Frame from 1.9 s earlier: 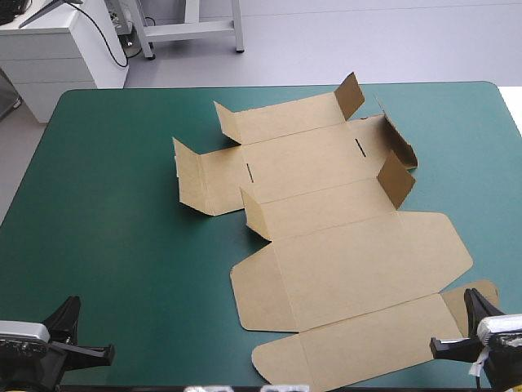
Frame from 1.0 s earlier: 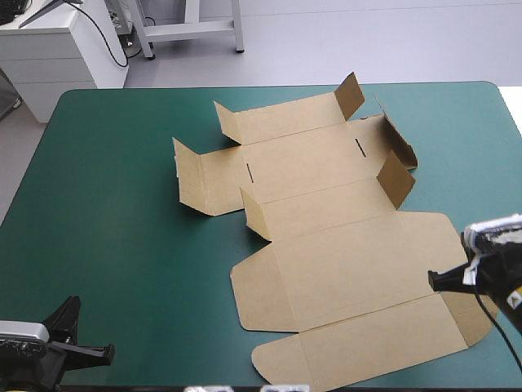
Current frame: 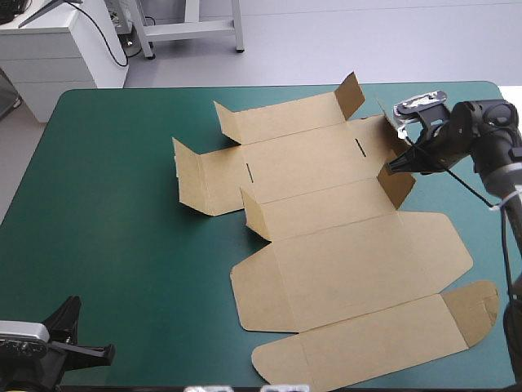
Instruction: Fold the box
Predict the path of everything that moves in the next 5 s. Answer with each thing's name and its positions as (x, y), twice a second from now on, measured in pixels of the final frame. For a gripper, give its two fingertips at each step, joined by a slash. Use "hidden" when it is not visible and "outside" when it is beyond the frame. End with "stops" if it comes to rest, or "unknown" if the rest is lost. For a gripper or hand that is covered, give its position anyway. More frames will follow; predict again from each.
brown cardboard box: (334, 233) (334, 233) (334, 233) (335, 234) (334, 236) (322, 232) (302, 242) (282, 252) (274, 256) stops
left gripper: (72, 297)/(78, 297) (72, 297)/(78, 297) (72, 297)/(78, 297) (72, 297)/(78, 297) (72, 297)/(78, 297) (72, 297)/(78, 297) (72, 297)/(78, 297) (72, 297)/(78, 297) (73, 295)/(79, 295) (78, 274)/(84, 274) (81, 224)/(87, 224)
right gripper: (405, 163)/(416, 161) (394, 180)/(412, 172) (387, 192)/(406, 183) (389, 189)/(395, 187) (378, 172)/(382, 170) (342, 148)/(344, 144) (314, 155)/(317, 149) (286, 162)/(289, 154) (302, 139)/(305, 129) (376, 137)/(385, 134) (406, 169)/(415, 166)

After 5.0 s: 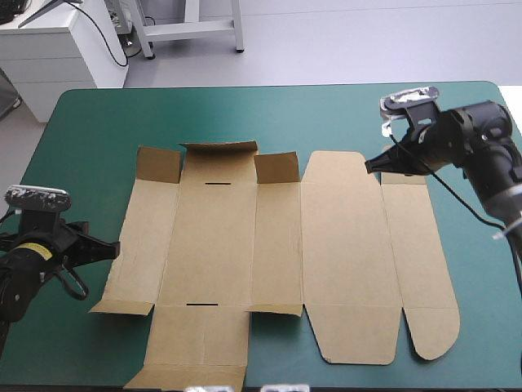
brown cardboard box: (274, 256) (274, 256) (274, 256) (274, 256) (274, 256) (275, 255) (276, 255) (278, 251) (281, 245) (302, 242) (301, 238)
left gripper: (82, 223)/(87, 223) (96, 227)/(99, 230) (109, 235)/(110, 240) (112, 243)/(112, 247) (132, 248)/(114, 259) (145, 250)/(125, 260) (156, 252)/(136, 258) (166, 223)/(152, 226) (175, 180)/(169, 179) (232, 161)/(228, 159) (254, 144)/(252, 140)
right gripper: (406, 170)/(416, 167) (416, 224)/(426, 221) (435, 267)/(445, 266) (445, 284)/(456, 282) (455, 288)/(466, 286) (457, 288)/(467, 287) (457, 288)/(467, 287) (457, 288)/(467, 287) (457, 288)/(467, 287) (454, 290)/(464, 288) (453, 290)/(463, 289)

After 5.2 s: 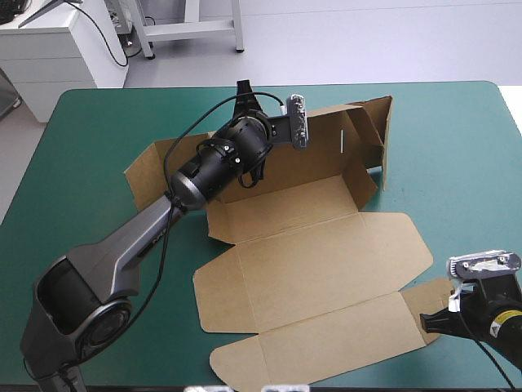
brown cardboard box: (297, 237) (303, 247) (300, 249) stops
left gripper: (256, 139)/(254, 134) (269, 145)/(268, 141) (271, 150)/(271, 145) stops
right gripper: (453, 291)/(463, 289) (453, 291)/(463, 289) (452, 285)/(463, 283) (439, 217)/(450, 215) (430, 145)/(439, 142) (404, 118)/(410, 113) (394, 152)/(398, 145) (388, 176)/(391, 169) (383, 193)/(386, 187) (378, 211)/(382, 205) (395, 163)/(401, 159)

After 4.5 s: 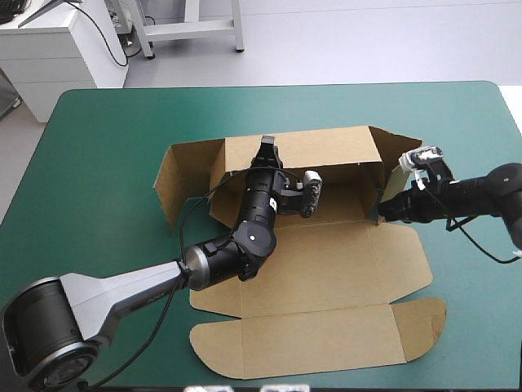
right gripper: (378, 211)/(382, 205) (396, 163)/(401, 158) (412, 119)/(419, 115) (401, 145)/(407, 140) (390, 172)/(396, 164) (385, 185)/(391, 178) (378, 188)/(392, 176) (357, 194)/(383, 178) (344, 197)/(378, 177) (356, 179)/(369, 174) (357, 176)/(364, 173)

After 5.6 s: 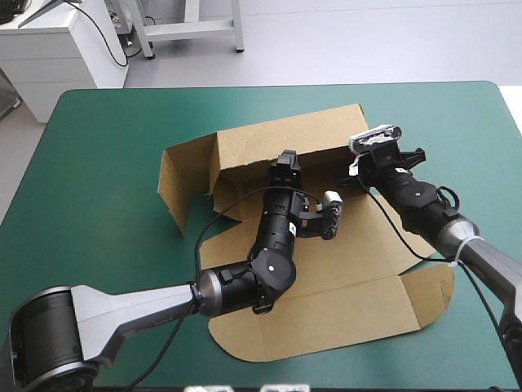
brown cardboard box: (300, 229) (303, 219) (303, 219) (303, 219) (302, 222) (301, 224) (304, 230) (314, 250) (317, 263) (318, 258) (314, 251)
left gripper: (283, 174)/(286, 158) (289, 200)/(291, 195) (238, 177)/(237, 172) (189, 161)/(187, 157) (153, 171)/(151, 170) (117, 181)/(116, 183) (91, 188)/(91, 193) (94, 185)/(94, 190) (100, 181)/(100, 186) stops
right gripper: (354, 155)/(360, 153) (356, 146)/(363, 144) (356, 146)/(362, 144) (356, 146)/(363, 143) (358, 143)/(365, 141) (360, 141)/(366, 139) (366, 143)/(373, 141) (380, 167)/(387, 165) (377, 179)/(383, 178) (364, 170)/(373, 168) (354, 158)/(371, 155)

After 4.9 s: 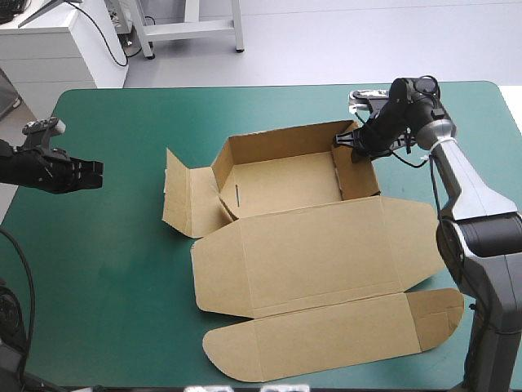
brown cardboard box: (314, 252) (314, 251) (314, 251) (314, 251) (315, 251) (328, 244) (323, 220) (314, 205) (315, 194) (336, 192) (348, 194)
left gripper: (102, 180)/(102, 185) (103, 179)/(103, 184) (103, 177)/(103, 182) (103, 178)/(103, 183) (103, 177)/(103, 182) (104, 172)/(104, 177) (105, 169)/(105, 173) (129, 170)/(129, 175) (178, 165)/(178, 170) (218, 156)/(218, 160) (242, 144)/(242, 149)
right gripper: (355, 161)/(367, 158) (351, 147)/(388, 146) (347, 168)/(383, 164) (345, 175)/(375, 169) (359, 172)/(367, 169) (372, 154)/(378, 151) (391, 132)/(398, 130) (389, 117)/(396, 114) (385, 107)/(392, 105) (392, 106)/(398, 104) (396, 110)/(402, 107)

